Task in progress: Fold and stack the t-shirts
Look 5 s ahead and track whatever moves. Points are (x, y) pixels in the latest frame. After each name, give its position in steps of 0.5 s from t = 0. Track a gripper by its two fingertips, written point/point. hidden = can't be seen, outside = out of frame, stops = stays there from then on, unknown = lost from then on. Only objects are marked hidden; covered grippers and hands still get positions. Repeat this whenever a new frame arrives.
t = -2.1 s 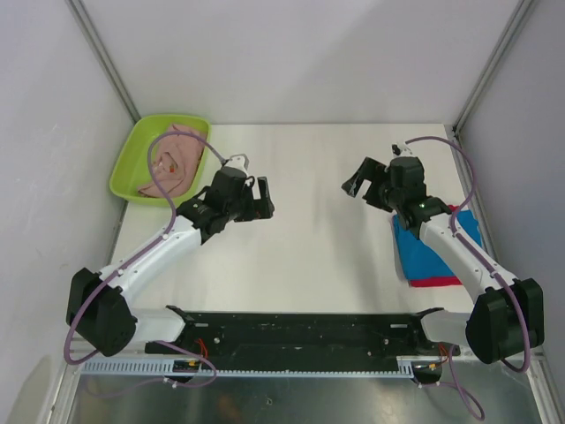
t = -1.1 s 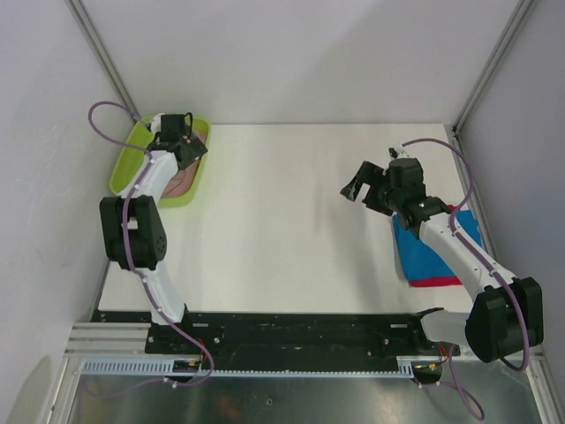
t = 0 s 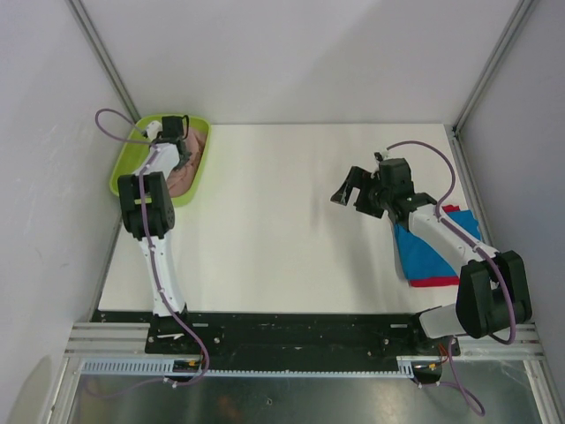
pink printed t-shirt: (176, 162) (179, 158) (190, 144) (222, 134) (284, 174) (297, 200) stops
robot's left gripper: (179, 165)/(179, 165) (168, 133)/(168, 133) (198, 122)/(198, 122) (230, 80)/(230, 80) (275, 106)/(275, 106) (261, 174)/(287, 171) (233, 215)/(260, 208) (223, 239)/(249, 230) (218, 240)/(243, 229) (218, 243)/(244, 233) (218, 246)/(244, 236)
robot's right gripper: (332, 199)/(355, 207) (332, 197)/(355, 206) (333, 194)/(355, 203) (337, 187)/(360, 196) (343, 187)/(367, 197) (338, 198)/(364, 206) (300, 231)/(326, 227) (282, 234)/(304, 223) (280, 232)/(299, 220) (279, 226)/(290, 219) (281, 227)/(288, 223)

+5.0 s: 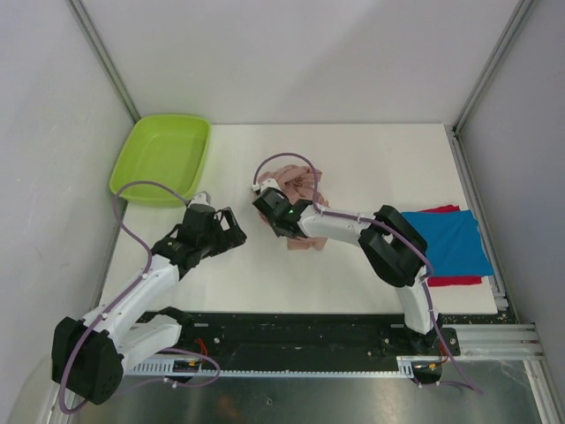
pink printed t-shirt: (296, 204) (296, 204) (304, 200) (307, 197) (305, 197) (302, 200) (299, 202) (298, 204) (296, 205) (295, 204) (301, 197)
robot's left gripper: (218, 246)/(244, 236) (221, 249)/(246, 239) (262, 238)/(281, 234) (295, 235)/(310, 232) (290, 238)/(290, 238) (268, 238)/(268, 238) (263, 240)/(263, 240) (260, 241)/(260, 241) (258, 241)/(258, 241) (254, 242)/(254, 242) (216, 222)/(216, 222)
robot's right gripper: (282, 226)/(287, 223) (288, 218)/(288, 218) (304, 201)/(304, 201) (304, 204)/(304, 204) (308, 202)/(308, 202) (307, 200)/(309, 200) (302, 201)/(306, 202) (295, 209)/(301, 209) (291, 212)/(298, 212) (304, 205)/(304, 205) (377, 175)/(377, 175)

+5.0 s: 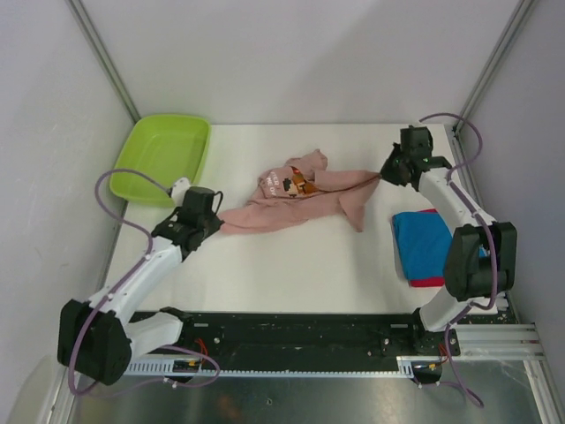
pink printed t-shirt: (302, 196) (296, 187) (287, 166) (306, 136) (314, 143) (306, 165) (301, 186) (308, 199) (317, 158) (330, 67) (312, 132)
robot's left gripper: (214, 221)/(214, 221) (194, 206)/(194, 206) (219, 109)/(219, 109) (172, 25)/(172, 25) (214, 200)/(214, 200) (202, 211)/(202, 211) (186, 198)/(186, 198) (145, 143)/(145, 143) (183, 92)/(183, 92) (163, 24)/(163, 24) (200, 162)/(200, 162)
robot's right gripper: (380, 176)/(380, 176) (407, 174)/(407, 174) (399, 119)/(399, 119) (452, 56)/(452, 56) (398, 198)/(398, 198) (383, 217)/(383, 217) (404, 192)/(404, 192) (489, 140)/(489, 140) (432, 95)/(432, 95) (481, 35)/(481, 35) (413, 165)/(413, 165)

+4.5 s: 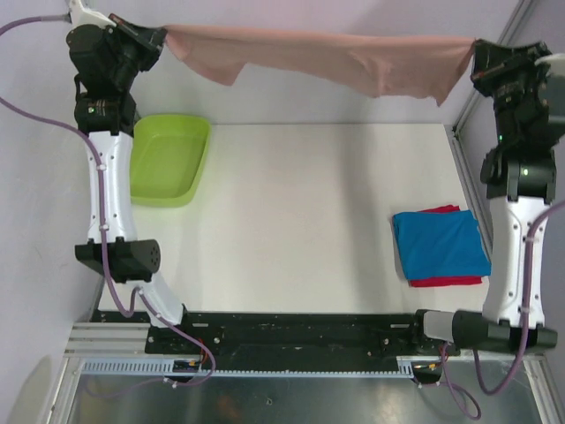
pink printed t-shirt: (331, 60) (310, 138) (299, 177) stops
robot's left gripper: (163, 30)/(163, 30) (201, 171)/(201, 171) (194, 209)/(210, 199) (197, 226)/(203, 222) (199, 229)/(205, 225) (204, 223)/(204, 223) (193, 216)/(193, 216) (189, 220)/(189, 220) stops
robot's right gripper: (480, 41)/(480, 41) (408, 175)/(408, 175) (375, 198)/(394, 209) (365, 215)/(382, 222) (365, 225)/(382, 231) (366, 227)/(384, 234) (365, 230)/(387, 236) (368, 226)/(388, 231) (373, 240)/(388, 244) (383, 233)/(383, 233) (381, 200)/(381, 200)

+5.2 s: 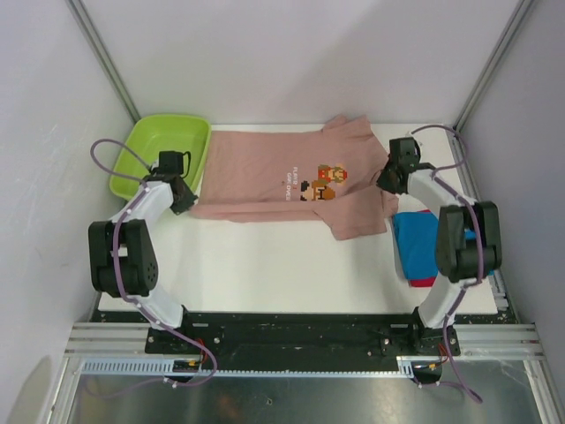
pink printed t-shirt: (300, 177) (300, 177) (300, 177) (300, 181) (300, 186) (300, 190) stops
robot's left gripper: (188, 208)/(188, 208) (192, 207)/(192, 207) (192, 207)/(192, 207) (192, 210)/(192, 210) (189, 221)/(189, 221) (188, 234)/(188, 234) (188, 234)/(188, 234) (187, 236)/(192, 232) (190, 250)/(194, 246) (187, 246)/(192, 241) (190, 249)/(195, 245)
robot's right gripper: (380, 185)/(382, 187) (382, 188)/(394, 194) (380, 224)/(390, 229) (386, 226)/(386, 226) (396, 225)/(396, 225) (394, 261)/(394, 261) (386, 274)/(386, 274) (388, 264)/(388, 264) stops

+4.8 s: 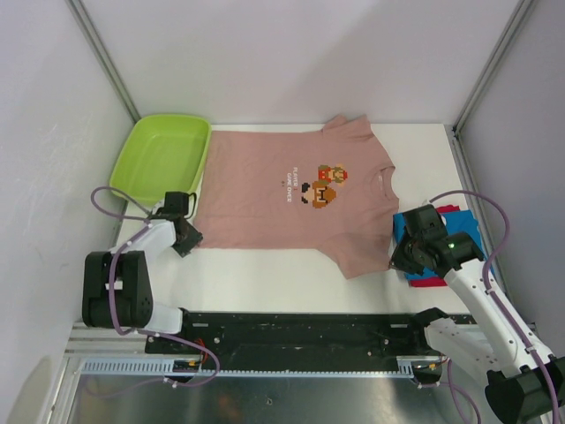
pink printed t-shirt: (300, 192) (300, 192) (300, 192) (300, 190) (301, 189) (301, 184) (300, 180) (299, 176) stops
robot's left gripper: (189, 250)/(196, 244) (192, 247)/(192, 247) (188, 249)/(195, 242) (191, 248)/(192, 247) (192, 240)/(192, 240) (198, 205)/(198, 205) (203, 196)/(203, 196) (200, 195)/(200, 195) (201, 187)/(201, 187) stops
robot's right gripper: (392, 265)/(392, 265) (392, 265)/(392, 265) (392, 265)/(392, 265) (393, 264)/(393, 264) (396, 253)/(396, 253) (391, 216)/(391, 216) (389, 182)/(389, 182) (389, 168)/(389, 168) (388, 163)/(388, 163) (387, 163)/(387, 163) (384, 158)/(384, 158)

